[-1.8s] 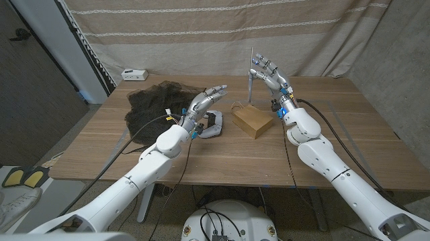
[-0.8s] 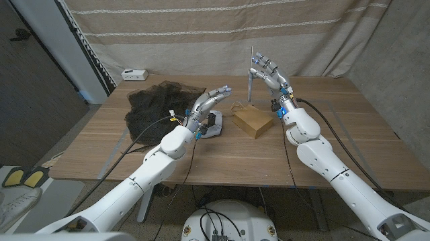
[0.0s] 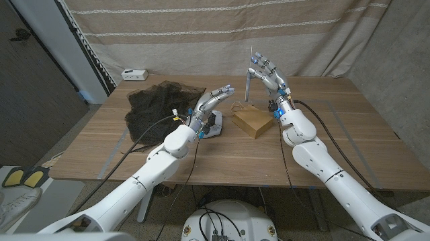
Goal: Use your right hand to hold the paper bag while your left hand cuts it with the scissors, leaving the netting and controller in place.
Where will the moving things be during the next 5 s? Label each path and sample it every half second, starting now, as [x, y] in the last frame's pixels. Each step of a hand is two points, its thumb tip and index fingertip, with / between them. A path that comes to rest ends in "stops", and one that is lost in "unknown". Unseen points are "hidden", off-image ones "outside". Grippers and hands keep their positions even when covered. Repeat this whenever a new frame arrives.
grey-handled scissors: [248, 77] [247, 77] [245, 78] [243, 77] [241, 78] [240, 78] [239, 78] [239, 78] [238, 78] stops
right hand: [249, 70]/[253, 60] [247, 70]/[252, 60] [245, 71]/[250, 61] [243, 70]/[248, 60] [241, 71]/[245, 60] [240, 72]/[244, 60] [239, 72]/[243, 60] [238, 72]/[242, 60] [236, 73]/[240, 60] stops

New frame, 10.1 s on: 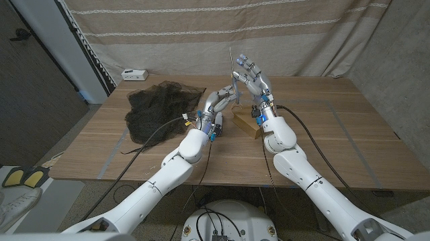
right hand: [234, 74]/[239, 61] [234, 74]/[239, 62] [235, 74]/[239, 62] [235, 74]/[239, 62] [236, 71]/[239, 63] [237, 74]/[239, 63] [239, 72]/[243, 63] [241, 72]/[245, 64] [243, 73]/[247, 66] stops

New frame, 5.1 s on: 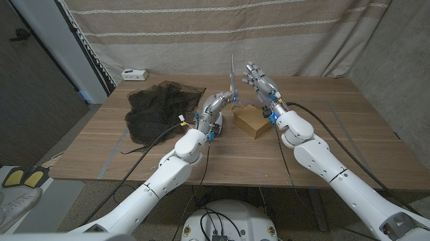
grey-handled scissors: [233, 82] [233, 83] [233, 84] [232, 83] [230, 84] [229, 85] [228, 87] [228, 89] [228, 91] stops
left hand: [232, 94]/[236, 95] [231, 94]/[238, 95] [231, 94]/[239, 95] [229, 93]/[237, 95] [226, 93]/[237, 94] [225, 92]/[238, 93] [225, 92]/[238, 93] [225, 92]/[238, 94] [225, 89]/[237, 96] [224, 86]/[236, 96] [223, 85]/[236, 95]

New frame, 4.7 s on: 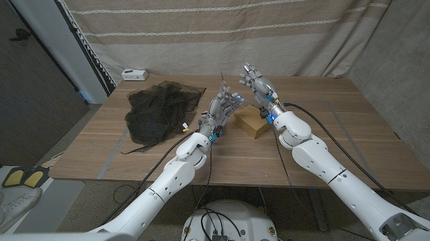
right hand: [241, 74]/[245, 68] [242, 74]/[246, 67] [243, 74]/[248, 67] [243, 73]/[248, 67] [243, 73]/[248, 66] [244, 72]/[249, 65] [243, 72]/[249, 64] [244, 72]/[249, 64] [245, 72]/[250, 64] [246, 70]/[251, 63] [247, 69]/[252, 62]

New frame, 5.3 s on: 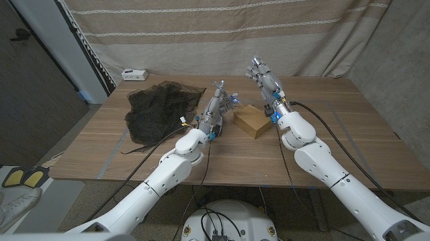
grey-handled scissors: [221, 90] [222, 90] [225, 89] [226, 88] [226, 89] [226, 90] stops
left hand: [223, 81]/[236, 94] [224, 82]/[237, 96] [229, 83]/[239, 95] [232, 84]/[240, 97] [232, 84]/[241, 99] [232, 84]/[243, 102] [232, 85]/[243, 103] [233, 85]/[244, 104] [234, 86]/[243, 105] stops
right hand: [248, 68]/[253, 61] [251, 66]/[256, 59] [252, 66]/[258, 59] [253, 66]/[259, 60] [253, 66]/[259, 60] [255, 66]/[261, 60] [256, 66]/[262, 60] [257, 66]/[263, 60] [259, 65]/[265, 59] [260, 65]/[266, 59] [262, 64]/[268, 58]

